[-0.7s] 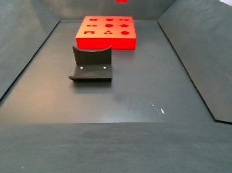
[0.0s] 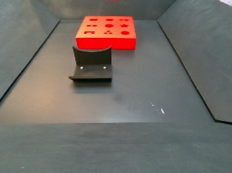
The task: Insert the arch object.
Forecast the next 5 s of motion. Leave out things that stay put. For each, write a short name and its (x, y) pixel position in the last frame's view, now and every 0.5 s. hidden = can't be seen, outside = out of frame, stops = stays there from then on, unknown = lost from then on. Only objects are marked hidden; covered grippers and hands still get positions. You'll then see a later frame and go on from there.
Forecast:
red arch peg: (112, 0) (104, 5) (96, 8) (91, 11) (85, 13) (86, 14) (87, 16) (88, 17) (86, 17) (86, 18) (85, 19)

